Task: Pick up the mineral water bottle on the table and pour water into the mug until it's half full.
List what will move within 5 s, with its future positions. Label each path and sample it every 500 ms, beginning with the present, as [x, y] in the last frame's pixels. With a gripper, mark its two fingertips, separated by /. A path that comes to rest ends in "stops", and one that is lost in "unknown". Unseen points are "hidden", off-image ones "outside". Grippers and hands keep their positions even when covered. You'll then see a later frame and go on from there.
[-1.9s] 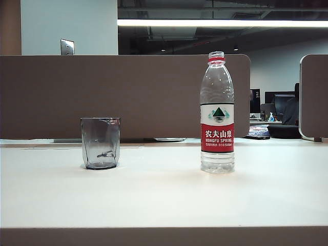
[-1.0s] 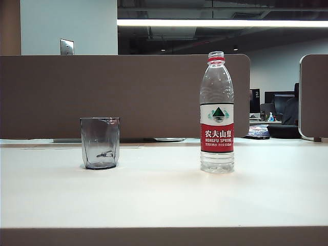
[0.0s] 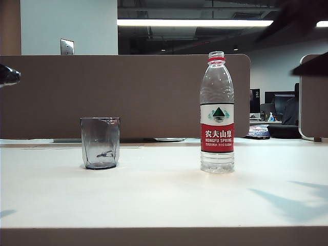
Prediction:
clear water bottle with red label: [217, 113] [217, 113] [215, 113] [221, 113] [219, 113] [218, 113] [209, 91] [184, 85] [162, 94] [156, 107] [152, 105]
robot's left gripper: [14, 75]/[14, 75] [14, 76]/[14, 76] [14, 76]/[14, 76] [14, 75]/[14, 75] [14, 75]/[14, 75] [14, 76]/[14, 76] [9, 77]/[9, 77] outside outside stops
robot's right gripper: [250, 46]/[289, 70] [205, 106]/[246, 104] [199, 121]/[239, 120] [201, 114]/[237, 118] [199, 118]/[233, 121] [204, 118]/[227, 120] [203, 97]/[226, 92] [174, 89]/[191, 80] [157, 110]/[170, 96] [155, 125]/[164, 108] [153, 120]/[160, 102]

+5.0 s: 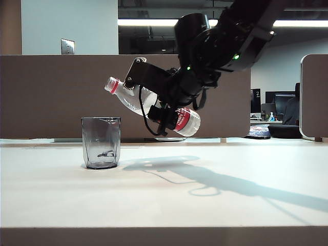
robot's right gripper: [153, 120]/[160, 102] [151, 121]/[155, 101] [154, 121]/[157, 101] [159, 121]/[159, 101] [161, 121]/[161, 101] [163, 120]/[162, 99] [163, 118]/[161, 98] [163, 118]/[161, 97] [163, 117]/[161, 97] [163, 112]/[161, 92] [163, 112]/[161, 92]

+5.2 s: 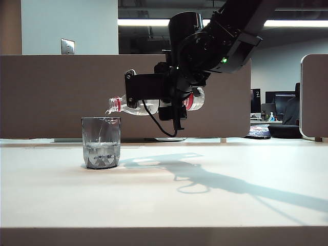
clear water bottle with red label: [156, 102] [157, 102] [158, 102] [157, 104] [158, 97] [156, 94] [160, 112] [177, 113] stops
robot's right gripper: [163, 112]/[161, 92] [165, 112]/[162, 92] [164, 112]/[162, 92] [161, 117]/[163, 97] [157, 110]/[168, 94] [150, 102]/[167, 97] [149, 119]/[168, 118] [165, 117]/[184, 120] [161, 118]/[186, 122] [162, 108]/[193, 113] [170, 105]/[204, 111]

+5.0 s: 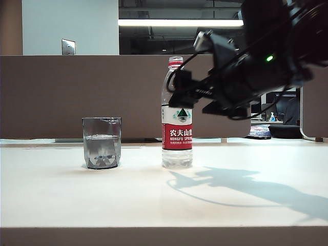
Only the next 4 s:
robot's right gripper: [170, 105]/[203, 111] [208, 80]/[231, 89] [251, 59]/[251, 59] [260, 45]/[260, 45] [312, 20]/[312, 20] outside outside stops

